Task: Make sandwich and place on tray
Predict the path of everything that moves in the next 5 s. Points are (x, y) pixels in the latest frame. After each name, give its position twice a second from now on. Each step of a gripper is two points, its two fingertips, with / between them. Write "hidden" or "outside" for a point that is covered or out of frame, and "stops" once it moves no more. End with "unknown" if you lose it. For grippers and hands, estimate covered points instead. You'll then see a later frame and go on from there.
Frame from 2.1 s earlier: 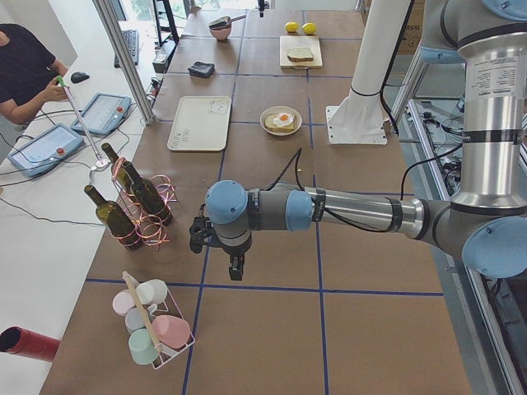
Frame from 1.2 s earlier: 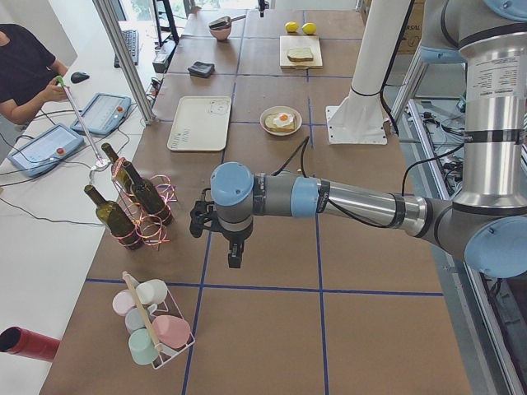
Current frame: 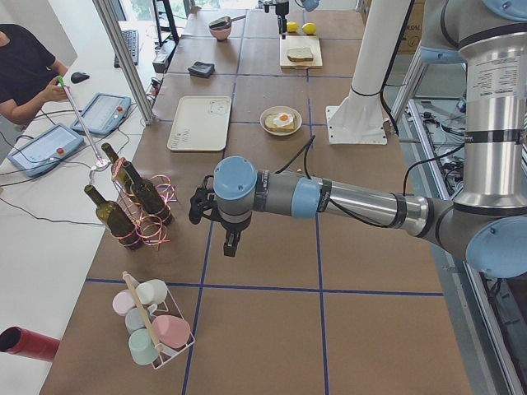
plain bread slice: (300, 54) (300, 54) (300, 54) (300, 54) (300, 54) (301, 56) (302, 57) (297, 62) (290, 77) (283, 94) (276, 111)
robot's right gripper: (285, 42)/(283, 37) (292, 47)/(290, 41) (294, 52)/(293, 48) (296, 54)/(296, 50) (297, 55)/(297, 52) (299, 55)/(299, 54) (301, 55)/(301, 54) (298, 58)/(298, 58) (280, 74)/(280, 74) (271, 97)/(271, 97) (274, 108)/(275, 108)

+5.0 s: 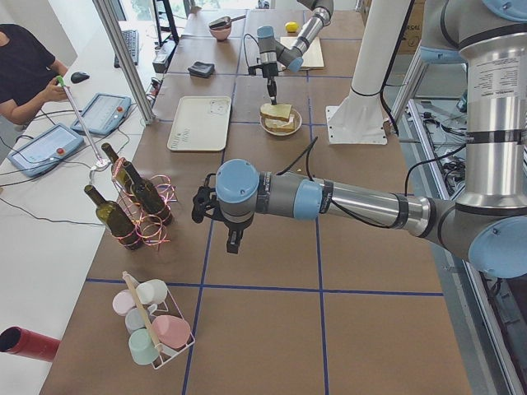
robot's left gripper: (235, 245)/(242, 216) (235, 245)/(242, 216) (235, 246)/(241, 216) (233, 245)/(241, 215) (233, 222)/(241, 194) (250, 185)/(254, 162) (269, 149)/(268, 130) (279, 143)/(277, 130) (286, 139)/(284, 130) (289, 139)/(287, 132) (289, 138)/(288, 133)
robot's right gripper: (274, 107)/(275, 107) (277, 112)/(277, 112) (278, 112)/(278, 112) (279, 111)/(279, 111) (269, 102)/(271, 101) (253, 80)/(257, 81) (245, 64)/(248, 64) (241, 55)/(241, 53) (240, 52)/(239, 49) (242, 52)/(241, 49) (245, 51)/(244, 48)

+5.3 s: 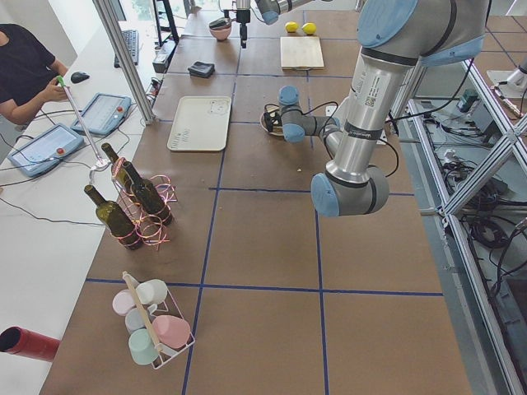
plain bread slice: (282, 116) (282, 116) (275, 113) (254, 106) (226, 107) (204, 109) (199, 112) (199, 115) stops
round cream plate: (281, 121) (281, 121) (275, 117) (256, 108) (228, 110) (207, 112) (202, 115) stops
bread slice with fried egg: (280, 122) (280, 122) (274, 118) (255, 110) (227, 112) (205, 114) (200, 117) stops
robot's left gripper: (289, 138)/(287, 133) (288, 139)/(287, 135) (285, 132)/(285, 131) (269, 119)/(268, 118) (238, 118)/(237, 118) (222, 123)/(221, 122) (218, 125)/(217, 124) (220, 126)/(216, 121) (231, 143)/(228, 137) (227, 198)/(228, 191) (211, 259)/(216, 250)
robot's right gripper: (246, 50)/(245, 48) (246, 50)/(245, 47) (246, 50)/(245, 47) (246, 49)/(244, 46) (247, 48)/(246, 46) (254, 48)/(252, 45) (255, 49)/(253, 47) (255, 49)/(253, 47) (253, 49)/(251, 46) (250, 33)/(249, 28) (257, 15)/(254, 9)

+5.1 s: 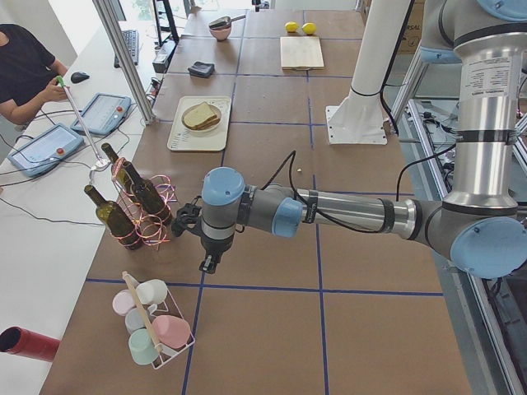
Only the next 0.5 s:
robot's left gripper: (211, 269)/(216, 260) (224, 276)/(233, 253)

